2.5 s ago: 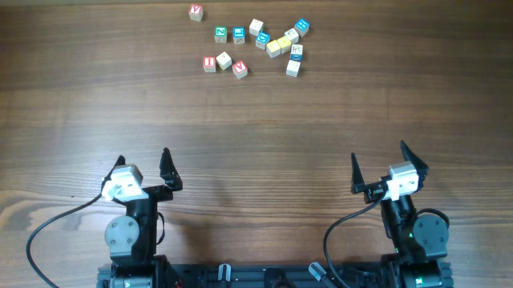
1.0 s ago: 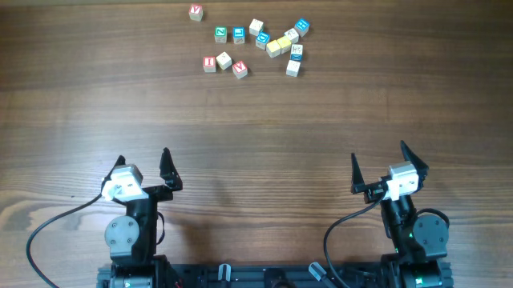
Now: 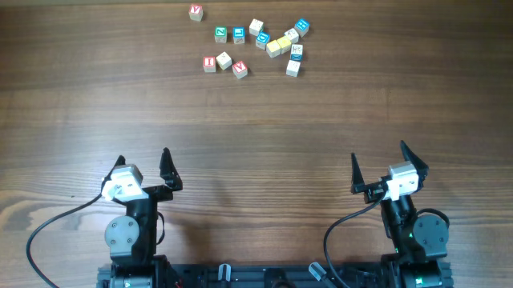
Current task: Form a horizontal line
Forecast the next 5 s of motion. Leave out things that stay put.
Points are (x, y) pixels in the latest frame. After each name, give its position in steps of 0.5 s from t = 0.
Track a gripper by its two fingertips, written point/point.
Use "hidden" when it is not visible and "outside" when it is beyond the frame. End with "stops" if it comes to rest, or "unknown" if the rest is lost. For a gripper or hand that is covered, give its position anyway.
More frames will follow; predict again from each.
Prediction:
robot's left gripper: (124, 157)/(165, 150) (124, 157)/(165, 150) (124, 157)/(165, 150) (93, 152)/(148, 152) (129, 114)/(162, 106) (154, 107)/(154, 107) (157, 91)/(157, 91) (153, 68)/(153, 68) (161, 67)/(161, 67) (186, 74)/(204, 68) (196, 67)/(215, 63)

